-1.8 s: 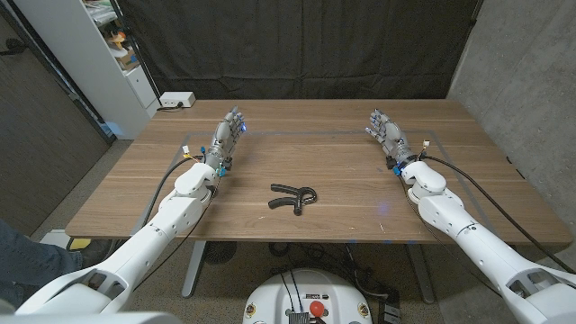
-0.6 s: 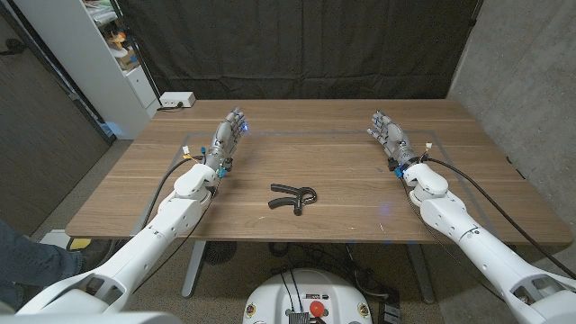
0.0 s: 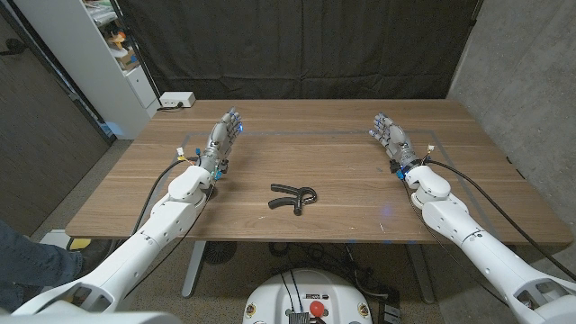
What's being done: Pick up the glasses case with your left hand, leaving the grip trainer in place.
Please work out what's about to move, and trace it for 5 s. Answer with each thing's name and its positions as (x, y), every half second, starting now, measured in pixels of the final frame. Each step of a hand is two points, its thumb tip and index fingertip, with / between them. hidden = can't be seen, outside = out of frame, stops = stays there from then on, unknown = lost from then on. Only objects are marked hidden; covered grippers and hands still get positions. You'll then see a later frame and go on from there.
left robot hand: (236, 114)/(233, 109) (232, 116)/(230, 111) (229, 118)/(227, 113) (227, 120)/(225, 115) (222, 122)/(221, 116) (217, 122)/(216, 117) (211, 123)/(209, 117) (205, 123)/(203, 118) (201, 123)/(198, 118) (197, 123)/(195, 118) (193, 123)/(192, 118)

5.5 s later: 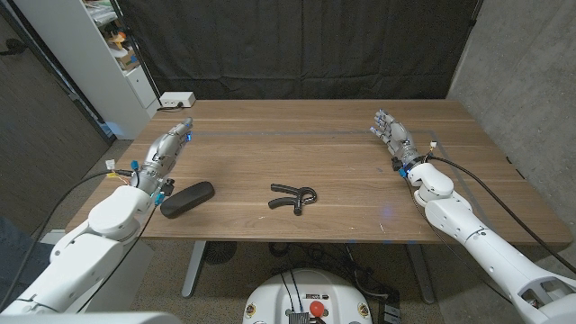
left robot hand: (190, 123)/(190, 119) (185, 125)/(186, 121) (181, 129)/(183, 125) (177, 132)/(178, 129) (174, 134)/(173, 131) (173, 134)/(168, 131) (171, 134)/(162, 131) (167, 135)/(155, 131) (167, 137)/(152, 131) (168, 139)/(152, 131) (171, 142)/(152, 131)

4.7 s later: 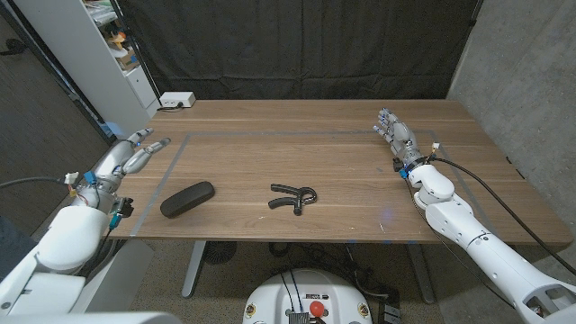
left robot hand: (169, 140)/(151, 131) (170, 144)/(151, 132) (169, 148)/(149, 134) (170, 152)/(148, 136) (171, 156)/(147, 139) (171, 160)/(147, 141) (173, 163)/(148, 142) (175, 166)/(150, 143) (183, 168)/(158, 145) (188, 170)/(164, 152) (190, 175)/(167, 158)

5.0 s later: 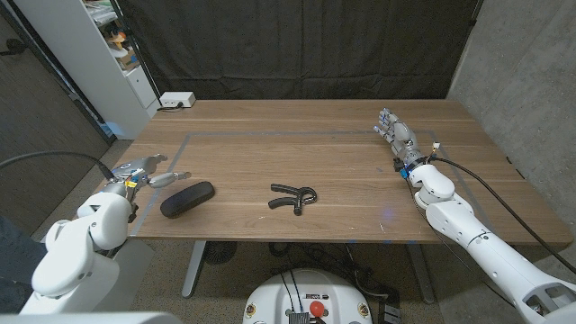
left robot hand: (190, 175)/(167, 157) (191, 176)/(167, 159) (197, 178)/(175, 162) (203, 182)/(180, 167) (205, 186)/(183, 172) (207, 188)/(185, 174) (207, 191)/(184, 175) (209, 193)/(186, 177) (212, 194)/(190, 179) (214, 194)/(193, 180) (216, 198)/(194, 182)

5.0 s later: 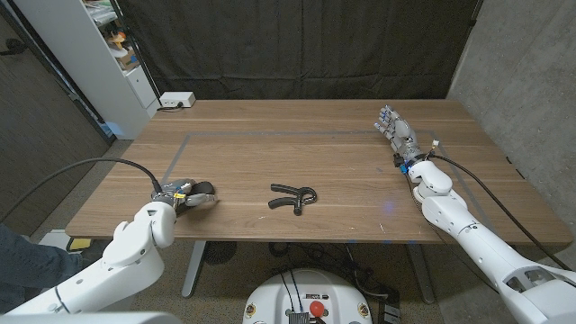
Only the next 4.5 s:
black glasses case: (187, 199) (190, 201) (190, 201) (188, 201) (186, 196) (183, 189) (182, 182) (180, 174) (177, 164) (174, 157)
left robot hand: (216, 198)/(194, 182) (212, 202)/(195, 183) (211, 203)/(195, 183) (209, 203)/(194, 182) (208, 197)/(192, 177) (206, 190)/(190, 170) (206, 183)/(190, 163) (205, 175)/(189, 154) (202, 166)/(186, 144) (199, 160)/(183, 138)

